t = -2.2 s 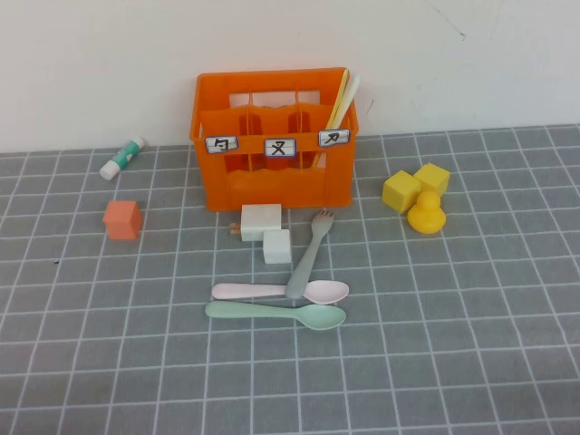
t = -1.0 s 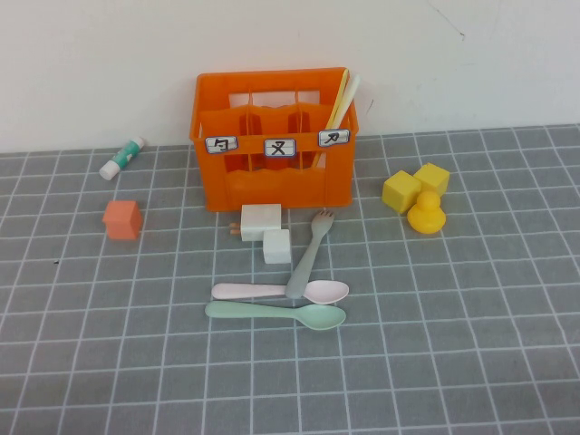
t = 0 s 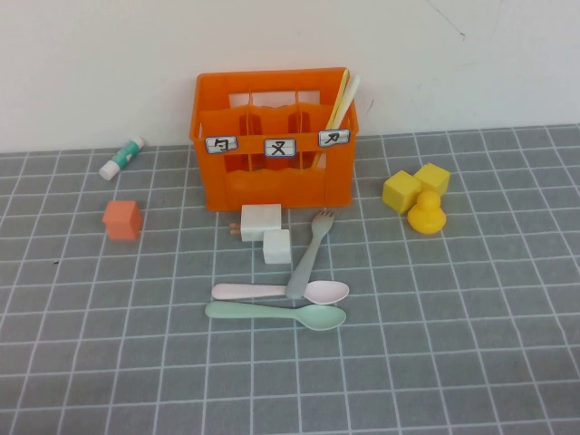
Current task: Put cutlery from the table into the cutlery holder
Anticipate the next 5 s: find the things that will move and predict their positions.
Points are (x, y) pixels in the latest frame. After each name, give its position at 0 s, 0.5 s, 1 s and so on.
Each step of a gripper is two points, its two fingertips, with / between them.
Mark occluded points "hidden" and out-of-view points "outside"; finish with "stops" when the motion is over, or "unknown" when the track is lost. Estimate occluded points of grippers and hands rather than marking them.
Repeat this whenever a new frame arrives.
robot's right gripper: outside outside outside (444, 234)/(444, 234) (369, 266)/(369, 266) (280, 250)/(280, 250) (301, 273)/(301, 273) (277, 267)/(277, 267) (305, 257)/(305, 257) (296, 253)/(323, 249) (295, 261)/(311, 259)

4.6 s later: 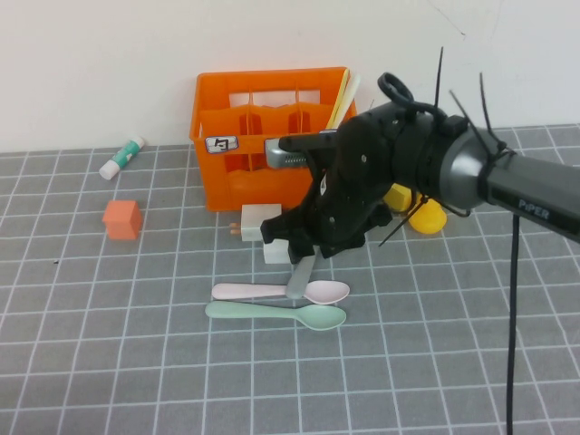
gray fork: (310, 255) (304, 261) (290, 232) (299, 134) (283, 72) (246, 65) (254, 125) (252, 142) stops
white plug charger: (259, 222) (251, 225) (241, 228) stops
white cube: (276, 247) (268, 254) (265, 259) stops
robot's right gripper: (295, 254)/(322, 250) (297, 262)/(309, 259) (277, 264)/(289, 260) (297, 131)/(310, 128) (288, 47)/(302, 44) (240, 76)/(252, 73) (254, 81)/(271, 78) (218, 21)/(232, 13) (370, 107)/(371, 107) (337, 277)/(337, 277) (302, 284)/(302, 281)

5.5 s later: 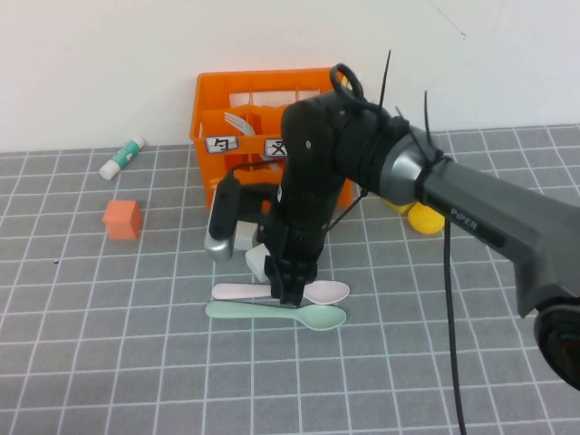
pink spoon: (281, 291) (267, 287) (212, 244) (196, 111) (210, 64) (214, 102) (217, 133) stops
robot's right gripper: (281, 294)/(283, 277) (277, 301)/(278, 290) (217, 256)/(221, 246) (191, 54)/(204, 50) (208, 27)/(220, 26) (196, 74)/(208, 69) (186, 89)/(205, 79) (228, 142)/(236, 134) (355, 186)/(356, 186) (500, 325)/(500, 325) (577, 394)/(577, 394)

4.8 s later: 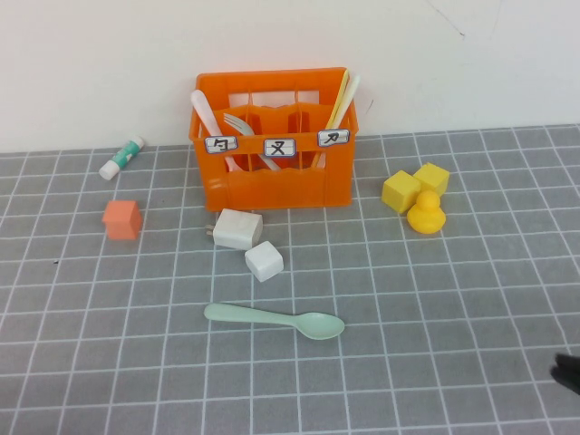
robot's left gripper: outside outside outside outside outside outside outside (56, 362)/(56, 362) (155, 254)/(155, 255) (248, 295)/(257, 327) (273, 296)/(281, 329)
robot's right gripper: (556, 369)/(556, 369) outside outside outside stops

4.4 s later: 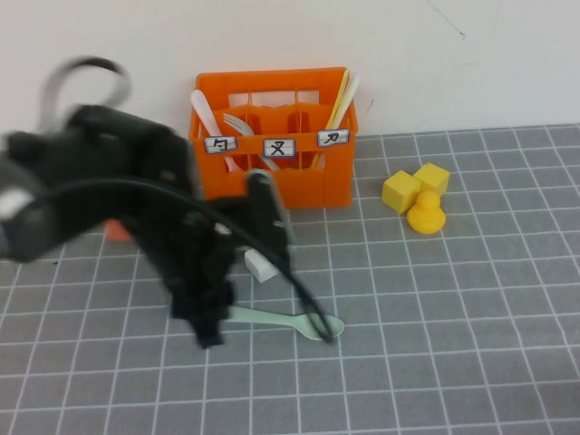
mint green spoon: (275, 320) (277, 319) (279, 318) (290, 312) (307, 301) (304, 213) (238, 119) (184, 61) (184, 60) (185, 57) (186, 45)
robot's left gripper: (229, 298)/(235, 320) (267, 302)/(275, 335) (289, 304)/(296, 335) (317, 344)/(318, 353) (334, 330)/(338, 339) (329, 214)/(336, 220) (262, 122)/(271, 126) (212, 60)/(223, 64) (212, 59)/(222, 63) (224, 59)/(234, 63) (294, 78)/(304, 84)

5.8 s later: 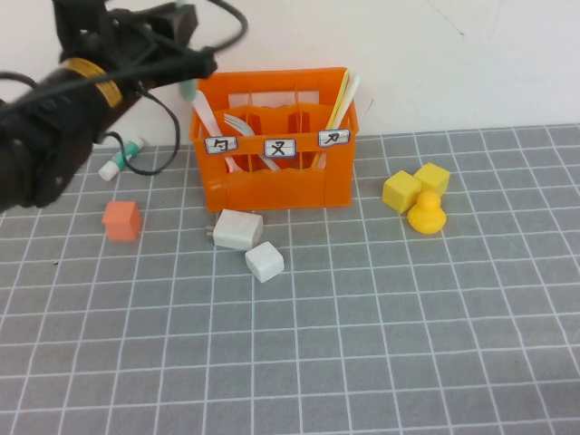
mint green spoon: (188, 25) (208, 60) (229, 115) (235, 127) stops
robot's left gripper: (212, 12)/(222, 12) (232, 49)/(241, 52) (208, 50)/(239, 50) (268, 10)/(268, 11) (169, 99)/(170, 99) (59, 171)/(59, 171) outside outside outside outside outside

